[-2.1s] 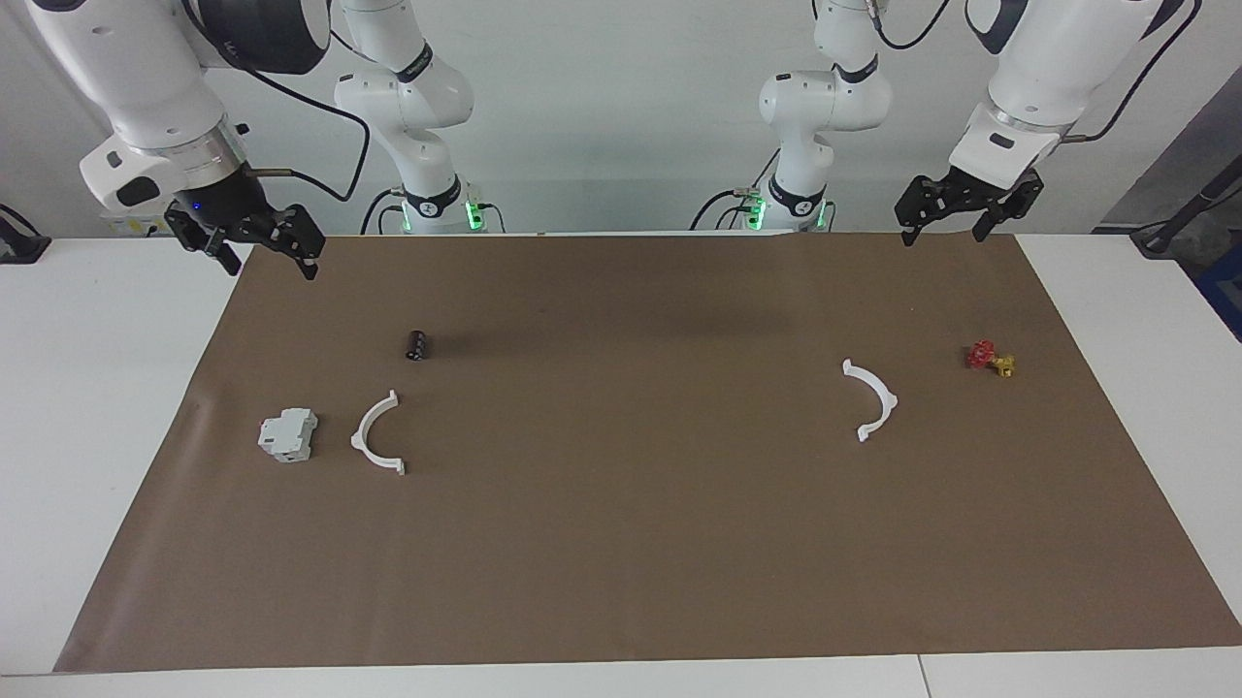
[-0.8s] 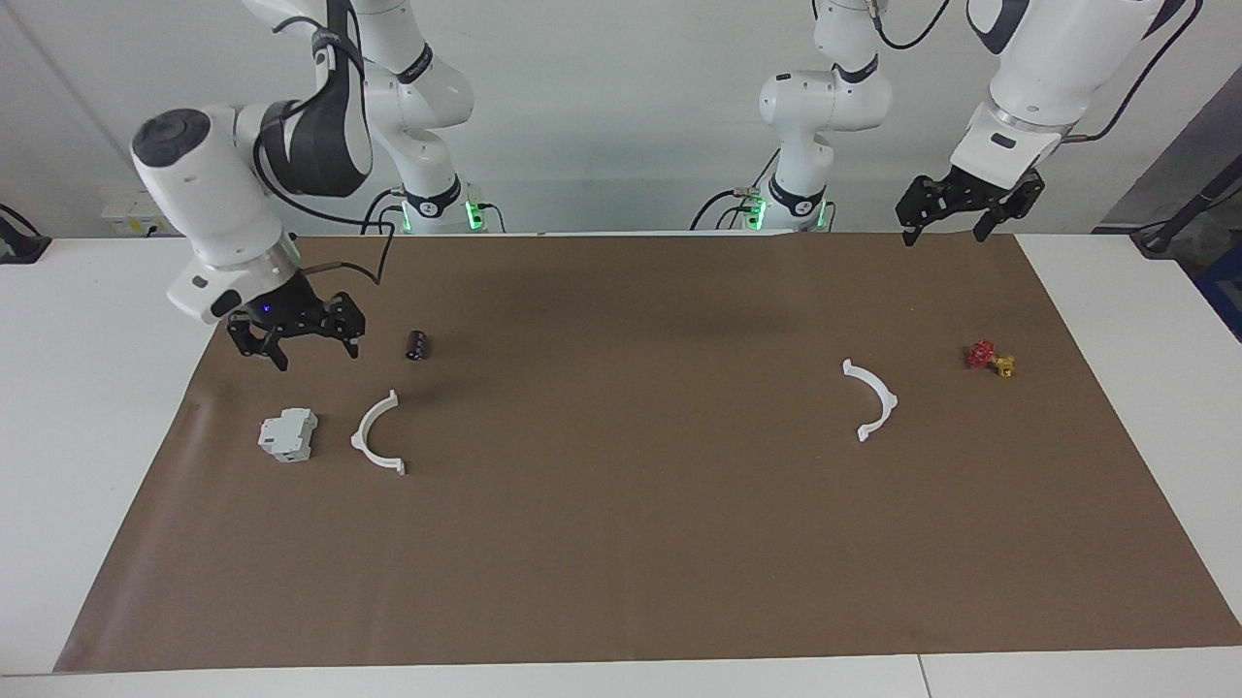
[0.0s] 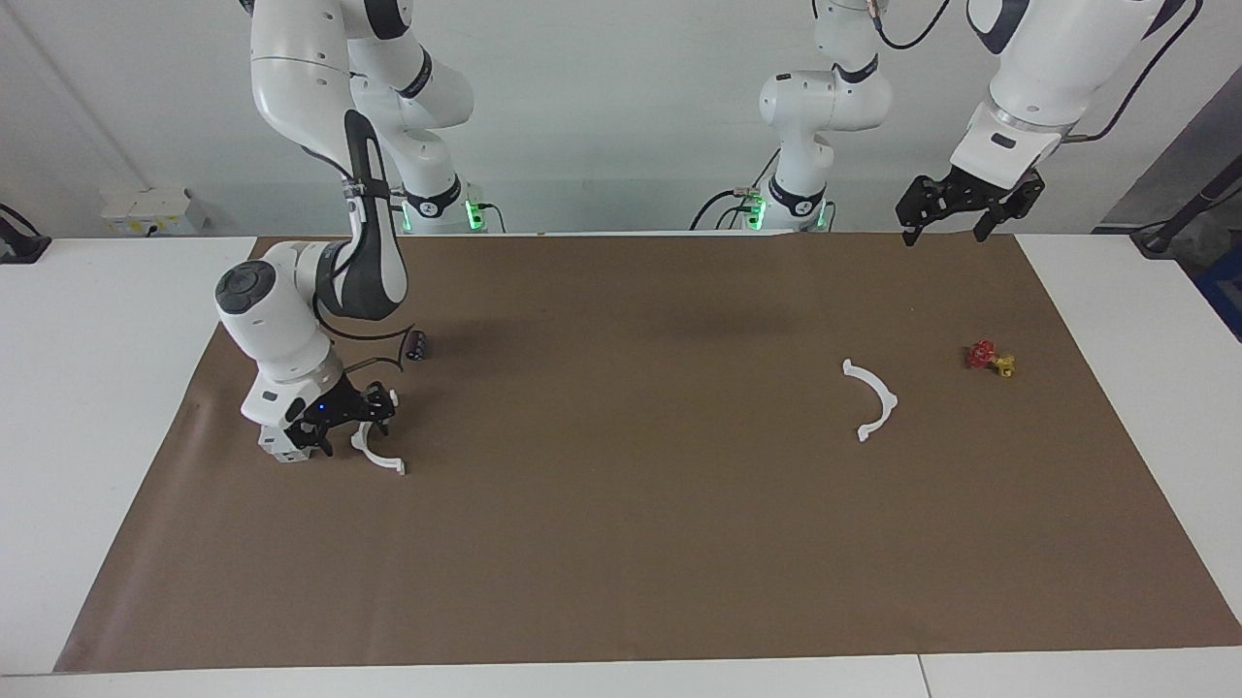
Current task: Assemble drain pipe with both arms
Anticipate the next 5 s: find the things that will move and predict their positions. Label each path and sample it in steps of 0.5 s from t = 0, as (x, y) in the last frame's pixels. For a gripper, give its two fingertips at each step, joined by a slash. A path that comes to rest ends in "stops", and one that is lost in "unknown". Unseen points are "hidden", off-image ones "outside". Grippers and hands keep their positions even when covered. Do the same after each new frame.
white half-ring pipe clamp: (375, 432) (371, 431) (373, 432) (439, 416) (549, 400) (617, 394) (635, 400) stops
robot's right gripper: (331, 451)/(382, 433) (346, 449)/(362, 443) (351, 446)/(363, 442) (415, 422)/(428, 422) (528, 399)/(541, 400) (607, 393)/(618, 394) (616, 399)/(628, 400) (616, 400)/(628, 400) (615, 400)/(626, 400) (598, 400)/(638, 399) (447, 392)/(507, 397)

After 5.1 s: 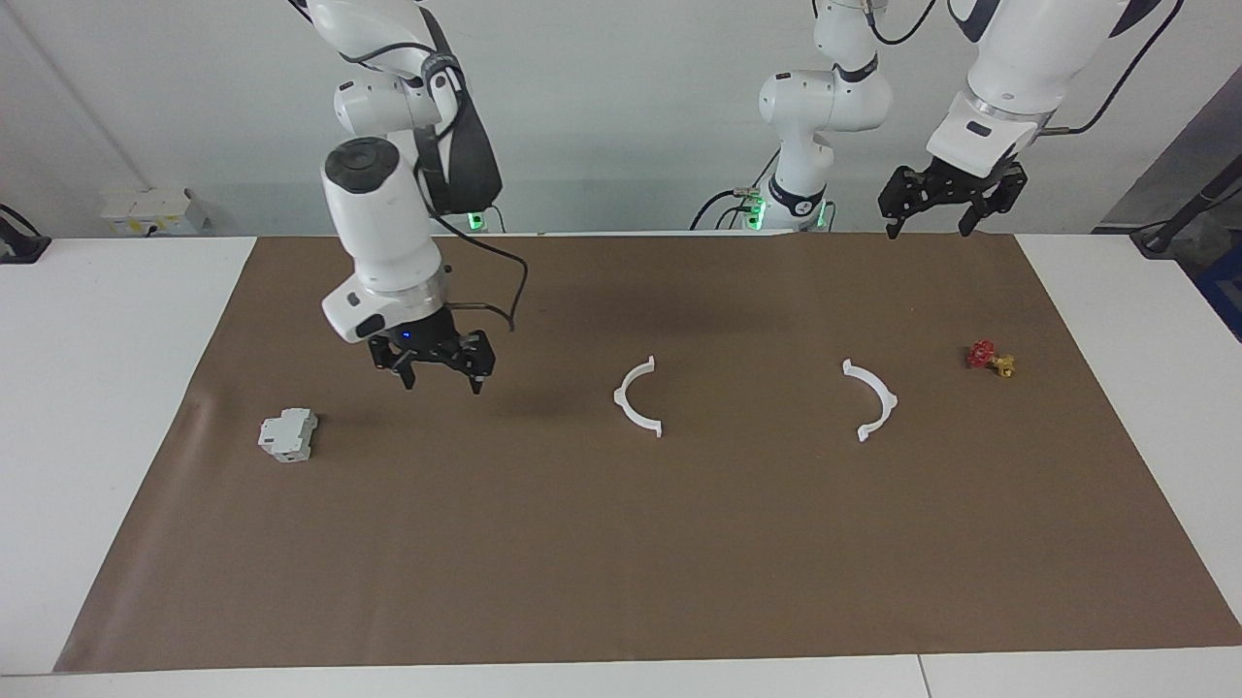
white half-ring pipe clamp: (873, 399) (873, 399) (873, 399) (873, 399) (873, 399) (872, 399) (867, 399) (799, 396) (725, 385) (686, 383) (683, 389)
robot's left gripper: (900, 231)/(967, 227) (901, 242)/(968, 238) (902, 349)/(959, 342) (906, 387)/(958, 378) (878, 413)/(924, 401) (873, 410)/(918, 398) (875, 409)/(897, 404) (843, 398)/(853, 395) (729, 384)/(740, 381) (695, 392)/(705, 390) (698, 389)/(708, 387)
robot's right gripper: (416, 385)/(477, 390) (343, 365)/(408, 368) (344, 365)/(409, 367) (345, 365)/(409, 367) (337, 365)/(401, 368) (333, 361)/(397, 365) (298, 301)/(364, 304) (262, 246)/(331, 251) stops

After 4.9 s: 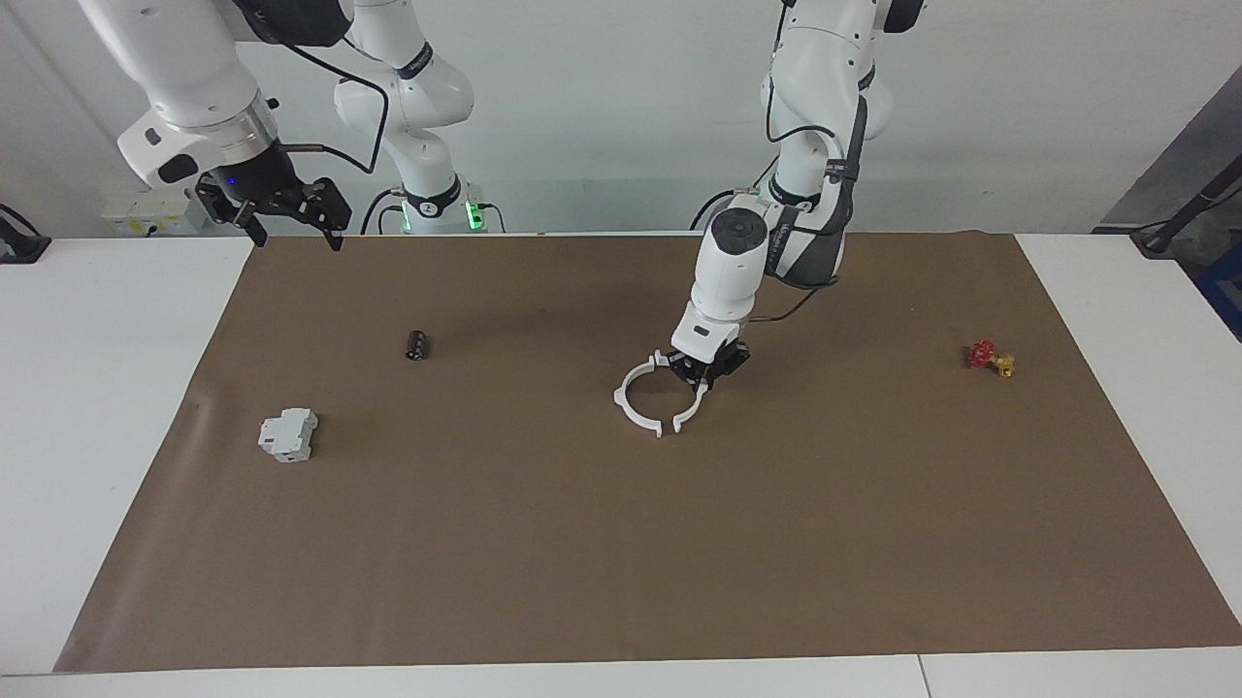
robot's left gripper: (697, 390)/(707, 389) (699, 387)/(710, 386) (703, 391)/(713, 391) (697, 393)/(707, 392) (688, 392)/(698, 391) (685, 393)/(696, 392) (684, 396)/(695, 395) (684, 392)/(731, 385) (823, 330)/(880, 325) (947, 299)/(1010, 300) (963, 257)/(1030, 256)

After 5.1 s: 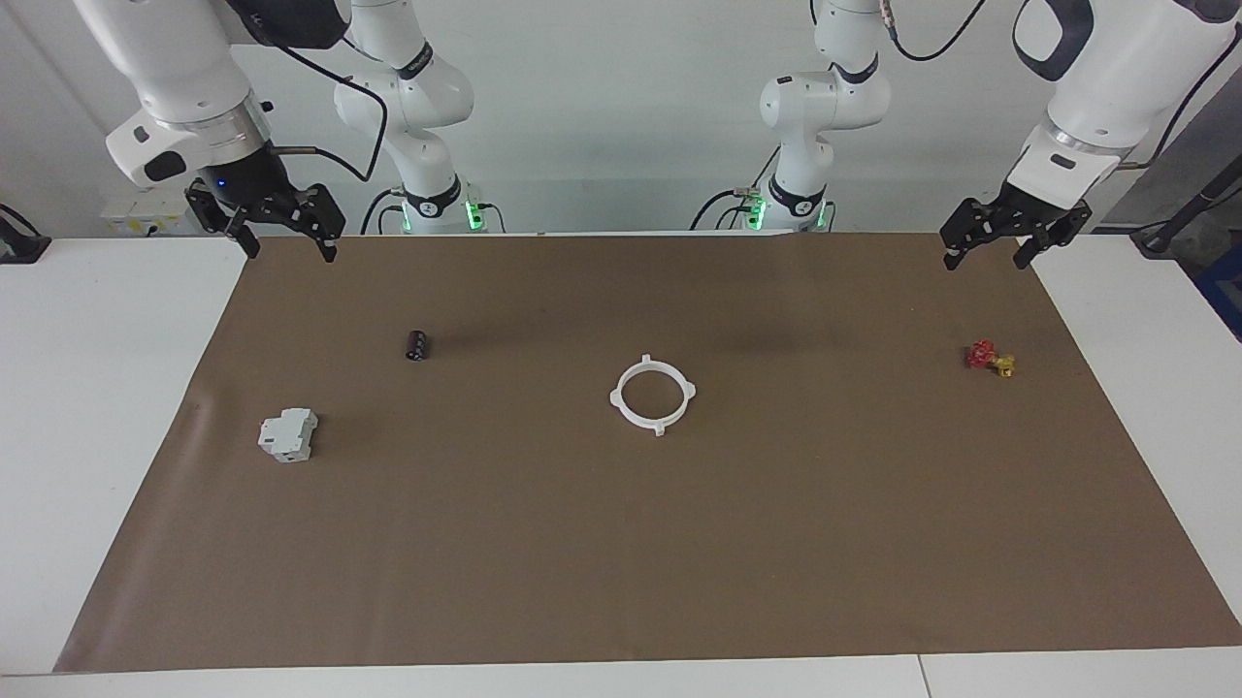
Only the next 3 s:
robot's left gripper: (957, 262)/(1023, 259) (938, 269)/(1003, 264) (918, 265)/(980, 255) (923, 243)/(987, 235) stops

